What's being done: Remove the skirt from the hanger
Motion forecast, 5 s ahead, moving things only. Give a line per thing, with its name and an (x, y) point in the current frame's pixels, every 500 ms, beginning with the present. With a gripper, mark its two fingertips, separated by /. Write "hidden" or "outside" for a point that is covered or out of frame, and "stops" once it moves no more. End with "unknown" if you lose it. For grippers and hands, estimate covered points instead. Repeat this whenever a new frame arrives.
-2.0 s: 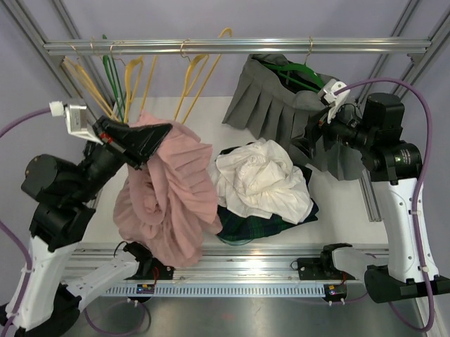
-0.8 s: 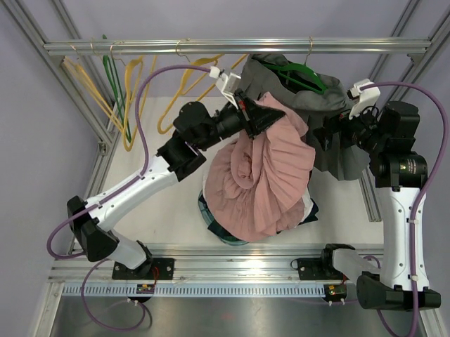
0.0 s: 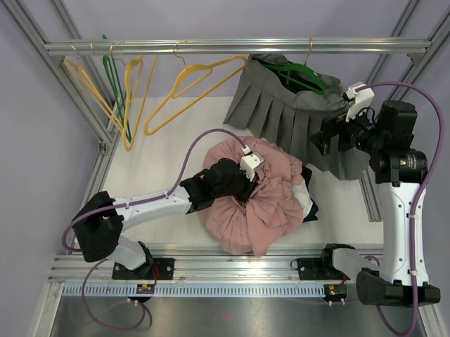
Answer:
grey pleated skirt: (298, 117) (298, 117) (298, 117) (298, 117) (298, 117) (297, 116) (298, 114) (306, 117) (310, 116) (311, 114) (322, 130)
green plastic hanger: (298, 76) (298, 76) (298, 76) (298, 76) (298, 76) (297, 75) (299, 69) (301, 73) (307, 69) (311, 63) (311, 86)
robot's left gripper: (260, 188)/(260, 188) (257, 169)/(270, 182) (249, 144)/(269, 163) (218, 152)/(240, 168) (196, 166)/(217, 177) (196, 168)/(218, 178) (196, 167)/(218, 178) (195, 168)/(217, 178) (192, 167)/(214, 177) (191, 167)/(213, 177) (192, 160)/(214, 177)
robot's right gripper: (312, 137)/(336, 125) (316, 119)/(340, 106) (320, 99)/(342, 84) (315, 92)/(331, 73) (312, 82)/(324, 66) (306, 89)/(315, 75) (313, 80)/(314, 79) (314, 81)/(314, 80) (317, 77)/(318, 77) (322, 71)/(323, 71) (331, 89)/(331, 88)

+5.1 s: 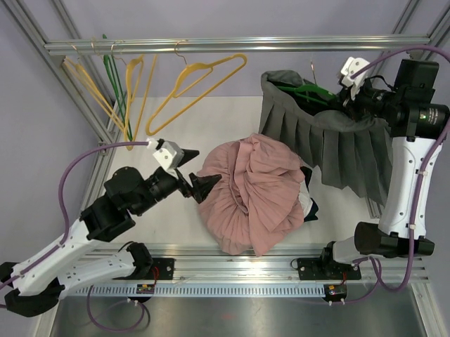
grey pleated skirt: (326, 136) (326, 145) (328, 148) (328, 148) (320, 142) (313, 135) (310, 133) (309, 135) (310, 133) (313, 123) (320, 119)
green plastic hanger: (311, 95) (301, 113) (299, 120) (298, 121) (295, 118) (293, 117) (291, 119) (287, 123) (282, 126) (280, 108) (283, 110)
robot's left gripper: (201, 153)/(222, 175) (258, 113)/(271, 145) (290, 114)/(293, 127) (299, 123)/(299, 124) (294, 118)/(295, 119) (290, 117)/(290, 118) (289, 122)/(290, 123) (286, 125)/(286, 125) (284, 126)/(284, 127) (277, 111)/(277, 112) (282, 114)/(282, 115)
robot's right gripper: (329, 100)/(330, 99) (322, 116)/(322, 115) (318, 122)/(318, 121) (317, 123)/(317, 122) (317, 109)/(339, 87) (327, 104)/(354, 100) (325, 114)/(348, 102) (337, 105)/(337, 105) (347, 103)/(347, 103) (316, 88)/(316, 88) (316, 69)/(316, 69)

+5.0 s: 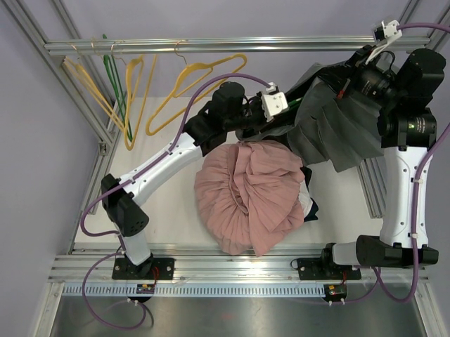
grey pleated skirt: (319, 119) (325, 110) (330, 105) (310, 135) (306, 139) (302, 141) (304, 143) (308, 144) (310, 146) (313, 145) (325, 153)
green plastic hanger: (283, 110) (282, 101) (283, 100) (279, 122) (279, 121) (279, 120) (278, 122) (279, 124) (280, 122) (283, 120) (301, 121)
robot's left gripper: (282, 114)/(282, 115) (283, 105)/(283, 106) (284, 103)/(284, 104) (272, 124)/(273, 124) (272, 123)/(272, 124) (274, 124)/(274, 125) (274, 125)/(274, 126) (273, 127)/(273, 128) (279, 125)/(279, 126) (282, 123)/(282, 124) (271, 94)/(283, 114)
robot's right gripper: (316, 70)/(316, 70) (316, 58)/(316, 58) (317, 52)/(317, 52) (280, 98)/(280, 98) (281, 116)/(281, 116) (279, 128)/(287, 111) (308, 122)/(318, 101) (310, 125)/(311, 104) (293, 128)/(292, 111) (293, 120)/(293, 118) (311, 128)/(312, 126)

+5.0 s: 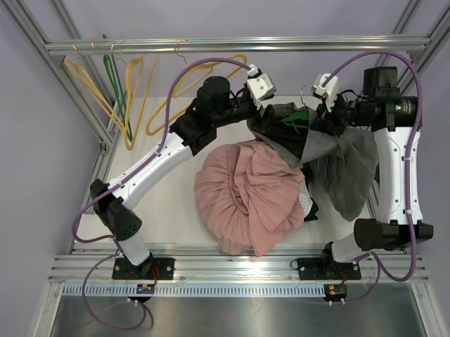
grey pleated skirt: (325, 153) (328, 158) (329, 160) (329, 160) (327, 158) (326, 156) (332, 159) (335, 164) (335, 167) (332, 159) (326, 144)
green plastic hanger: (300, 121) (306, 121) (306, 122) (305, 122) (302, 117) (303, 108) (304, 113) (302, 125) (301, 130) (298, 126) (290, 118)
robot's left gripper: (274, 97)/(284, 116) (242, 107)/(265, 117) (244, 113)/(256, 115) (242, 114)/(242, 114) (246, 119)/(246, 119) (246, 115)/(246, 115) (234, 108)/(249, 117) (251, 118)/(259, 143) (256, 119)/(261, 138) (263, 133)/(263, 133) (256, 128)/(256, 128)
robot's right gripper: (310, 127)/(311, 125) (317, 130)/(318, 129) (314, 131)/(316, 129) (313, 134)/(314, 132) (317, 121)/(318, 119) (314, 110)/(316, 109) (321, 112)/(322, 110) (310, 128)/(311, 126) (308, 132)/(309, 129) (308, 131)/(309, 129) (310, 122)/(326, 102)

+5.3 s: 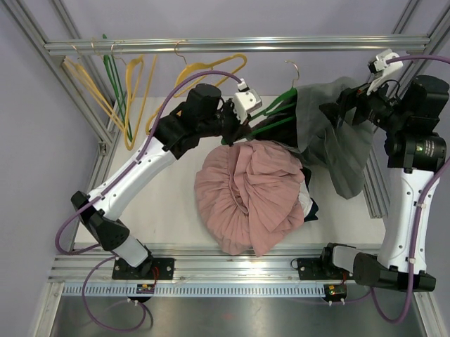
grey pleated skirt: (321, 133) (315, 111) (310, 114) (310, 124) (339, 140) (332, 169) (330, 170) stops
green plastic hanger: (285, 112) (277, 112) (274, 116) (267, 128) (252, 133) (246, 145) (252, 143) (258, 140) (262, 138) stops
robot's left gripper: (251, 130)/(251, 131) (258, 136)/(259, 136) (259, 141)/(259, 141) (243, 154)/(243, 154) (208, 166)/(208, 167) (197, 173)/(197, 174) (194, 173)/(194, 174) (203, 159)/(203, 159) (218, 156)/(218, 157) (220, 161)/(220, 161) (222, 164)/(222, 164)
robot's right gripper: (321, 106)/(346, 92) (287, 136)/(305, 126) (302, 119)/(306, 118) (332, 97)/(332, 97) (358, 99)/(358, 99) (321, 150)/(329, 143) (311, 156)/(322, 127) (277, 152)/(281, 116) (247, 125)/(254, 104) (251, 131)/(258, 103) (255, 130)/(263, 101)

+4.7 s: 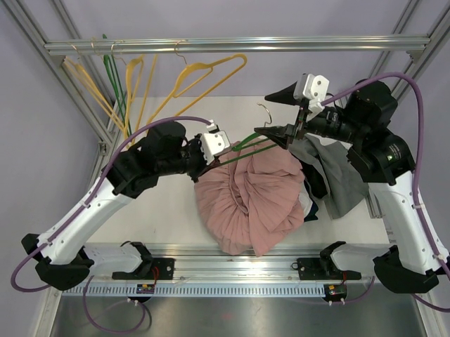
green plastic hanger: (261, 142) (262, 141) (261, 142) (260, 143) (260, 151) (255, 154) (248, 158) (255, 152) (282, 143) (324, 116) (340, 86)
robot's left gripper: (220, 163)/(220, 164) (224, 165)/(224, 166) (226, 167)/(226, 168) (221, 164)/(221, 164) (214, 170)/(214, 170) (206, 172)/(207, 172) (197, 171)/(197, 172) (196, 166)/(196, 168) (156, 125)/(181, 157) (166, 143)/(190, 167) (168, 149)/(192, 171)
robot's right gripper: (255, 127)/(265, 98) (252, 127)/(260, 98) (250, 116)/(253, 102) (248, 121)/(248, 120) (248, 151)/(243, 122) (267, 151)/(266, 115) (270, 159)/(267, 133) (269, 151)/(269, 151) (308, 155)/(308, 155) (334, 122)/(334, 122) (349, 93)/(349, 93)

